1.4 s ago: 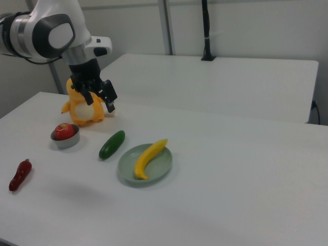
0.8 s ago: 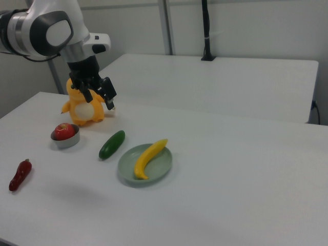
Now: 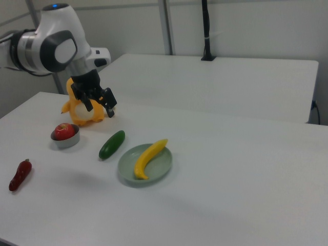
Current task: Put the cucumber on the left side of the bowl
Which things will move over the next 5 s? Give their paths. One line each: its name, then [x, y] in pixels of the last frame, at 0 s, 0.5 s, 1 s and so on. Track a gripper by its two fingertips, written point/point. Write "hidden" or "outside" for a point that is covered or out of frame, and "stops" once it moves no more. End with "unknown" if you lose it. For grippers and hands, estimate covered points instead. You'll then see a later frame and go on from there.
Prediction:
green cucumber: [112, 145] [112, 145] [112, 145] [112, 145] [93, 137] [73, 129] [53, 122] [36, 123] [40, 126] [44, 130] [45, 133]
gripper: [112, 116]/[92, 110] [117, 130]/[98, 125] [122, 137]/[104, 132] [119, 147]/[105, 145] [118, 145]/[109, 143] [102, 128]/[92, 127] [54, 124]/[45, 122] [40, 128]/[31, 125] [46, 131]/[38, 127] [50, 133]/[38, 128] [52, 130]/[35, 125]

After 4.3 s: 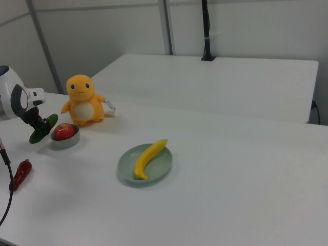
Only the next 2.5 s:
green cucumber: [44, 129] [44, 132] [45, 135] stops
gripper: [48, 133]/[39, 130] [52, 132]/[35, 127] [49, 121]/[32, 116] [57, 112]/[38, 112] [83, 109]/[65, 105] [102, 112]/[85, 106]

